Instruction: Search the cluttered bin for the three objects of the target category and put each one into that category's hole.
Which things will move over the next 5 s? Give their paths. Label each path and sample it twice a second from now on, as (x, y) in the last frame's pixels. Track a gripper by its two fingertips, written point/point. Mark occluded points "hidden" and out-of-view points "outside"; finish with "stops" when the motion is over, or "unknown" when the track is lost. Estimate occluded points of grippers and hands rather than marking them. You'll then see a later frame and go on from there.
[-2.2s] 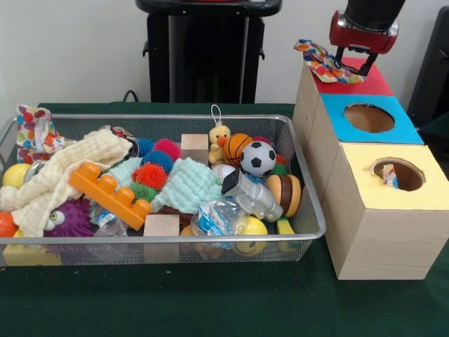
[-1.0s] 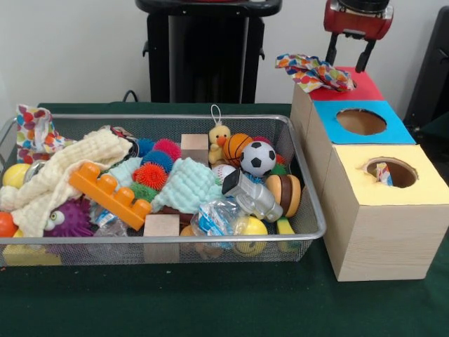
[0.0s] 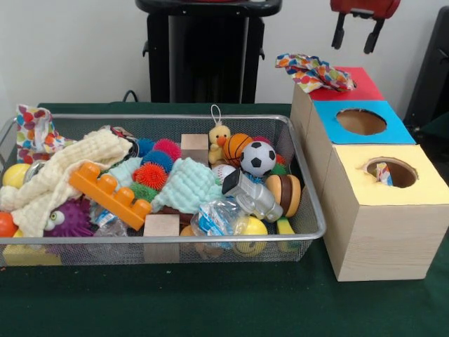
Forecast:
gripper: (360, 52)/(337, 48) (360, 22)/(336, 19) (363, 7)/(338, 4) (365, 4)/(339, 2) (368, 4)/(342, 1) (371, 3)/(344, 1) (361, 2)/(352, 2) (356, 2)/(356, 2) (339, 9)/(339, 9) (304, 15)/(304, 15) (283, 19)/(283, 19)

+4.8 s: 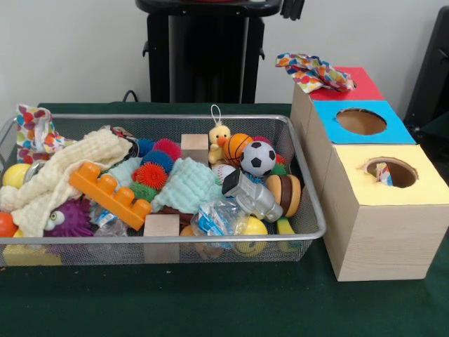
gripper: (283, 18)/(283, 18) (285, 33)/(285, 33) (299, 58)/(299, 58) (309, 71)/(309, 71) (331, 75)/(331, 75) (357, 82)/(357, 82) (351, 62)/(351, 62) (359, 19)/(359, 19) (357, 17)/(357, 17) (309, 28)/(309, 28) (272, 48)/(272, 48)

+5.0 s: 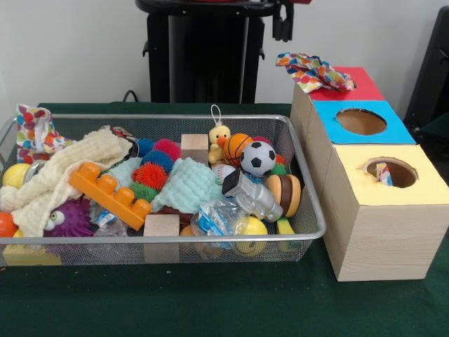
crumpled polka-dot paper: (316, 73) (316, 73) (316, 72) (319, 71) (316, 75) (316, 77) (327, 78) (338, 84) (337, 88) stops
gripper: (277, 41)/(277, 41) (279, 63)/(279, 63) (317, 68)/(317, 68) (328, 66)/(328, 66) (317, 70)/(317, 70) (316, 86)/(316, 86) (330, 89)/(330, 89) (346, 104)/(346, 104) (340, 111)/(340, 111) stops

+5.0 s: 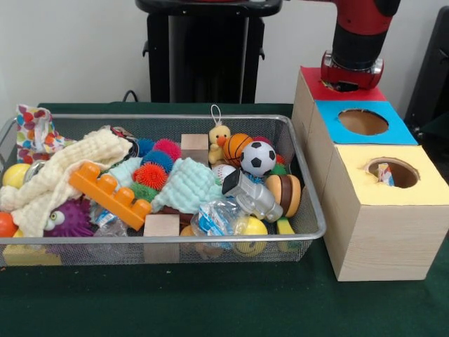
gripper: (341, 111)/(341, 111) (341, 110)/(341, 110) (341, 109)/(341, 109) (339, 99)/(339, 99) (346, 74)/(346, 74) (352, 63)/(352, 63) (352, 55)/(352, 55) (346, 45)/(346, 45) (338, 43)/(338, 43) (330, 43)/(330, 43) (325, 43)/(325, 43)

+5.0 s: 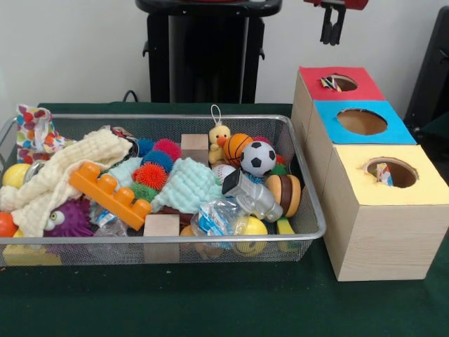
gripper: (326, 43)/(326, 43) (325, 57)/(325, 57) (324, 89)/(324, 89) (324, 89)/(324, 89) (323, 89)/(323, 89) (323, 89)/(323, 89) (321, 88)/(321, 88) (320, 88)/(320, 88) (321, 87)/(321, 87) (322, 86)/(322, 86) (324, 84)/(324, 84)

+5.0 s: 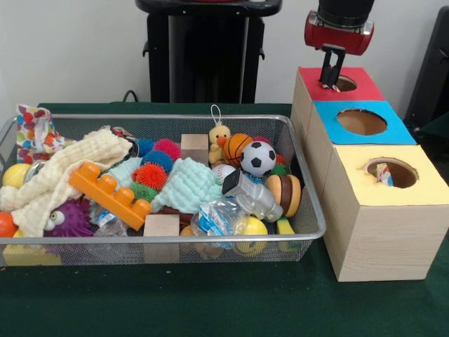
crumpled polka-dot paper: (333, 88) (333, 87) (332, 86) (332, 86) (332, 86) (332, 86) (331, 86) (330, 86) (329, 87) (330, 88) (337, 78)
gripper: (324, 84)/(324, 84) (336, 86)/(313, 81) (346, 69)/(322, 65) (352, 64)/(328, 60) (349, 68)/(325, 64) (337, 83)/(315, 79) (332, 89)/(310, 84) (333, 89)/(311, 84) (316, 85)/(316, 85) (317, 85)/(317, 85) (332, 62)/(332, 62)

